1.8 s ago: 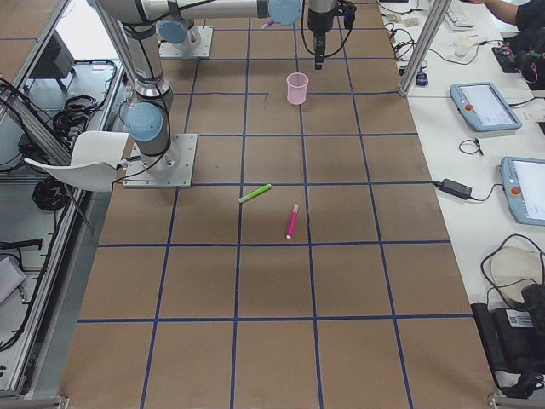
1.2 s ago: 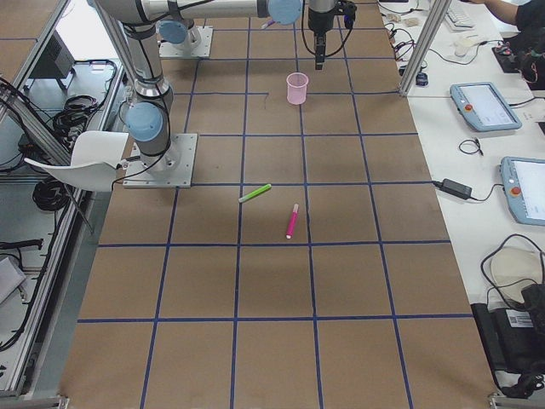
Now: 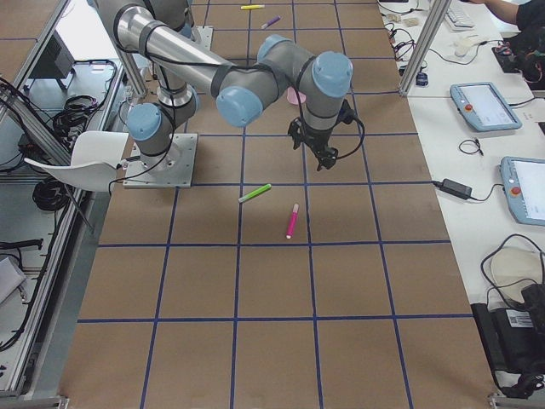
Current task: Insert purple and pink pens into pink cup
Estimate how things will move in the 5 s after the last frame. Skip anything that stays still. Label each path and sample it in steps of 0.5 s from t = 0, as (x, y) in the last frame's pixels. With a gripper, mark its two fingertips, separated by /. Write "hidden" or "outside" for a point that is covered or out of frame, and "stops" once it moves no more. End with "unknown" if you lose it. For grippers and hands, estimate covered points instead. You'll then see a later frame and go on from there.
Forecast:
robot's left gripper: outside outside outside/(281, 4) (270, 8)/(278, 14) (274, 13)/(283, 19) (274, 15)/(281, 20) (274, 17)/(280, 21) (276, 19)/(277, 20) (278, 15)/(279, 16) (281, 7)/(283, 8) outside
robot's right gripper: (298, 153)/(320, 172) (293, 196)/(320, 207) (284, 218)/(310, 222) (275, 222)/(299, 224) (275, 225)/(298, 226) (277, 226)/(297, 227) (279, 226)/(295, 227) (284, 227)/(289, 227) (288, 221)/(293, 222) (300, 176)/(305, 178) (302, 115)/(306, 117)

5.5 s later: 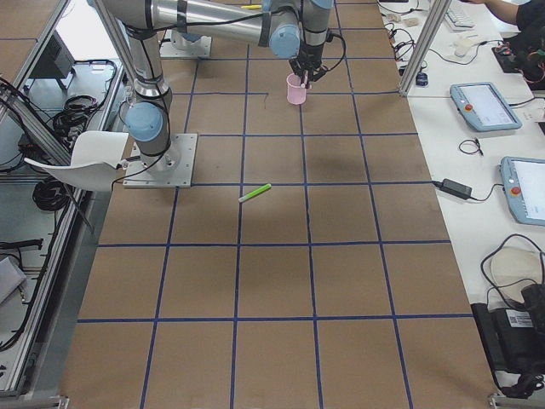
pink pen: (304, 80) (301, 78) (298, 75) (297, 78) (297, 87) stops
robot's left gripper: outside outside outside outside outside outside outside (321, 19)/(322, 20) (315, 41)/(317, 42) (312, 53)/(314, 54) (308, 59)/(310, 61)
robot's right gripper: (301, 83)/(305, 84) (291, 72)/(295, 73) (289, 74)/(293, 75) (292, 77)/(296, 78) (290, 75)/(308, 78) (302, 72)/(322, 80) (299, 77)/(316, 89) (303, 65)/(306, 82) (305, 55)/(304, 71) stops

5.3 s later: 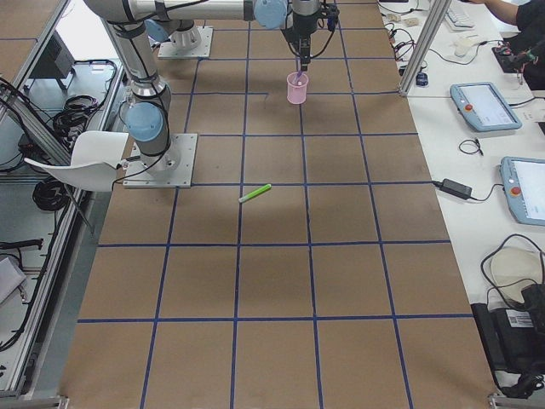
robot's left gripper: (307, 61)/(308, 63) (301, 61)/(307, 66) (303, 42)/(311, 52) (295, 12)/(300, 24) outside/(290, 2) outside outside outside outside outside outside

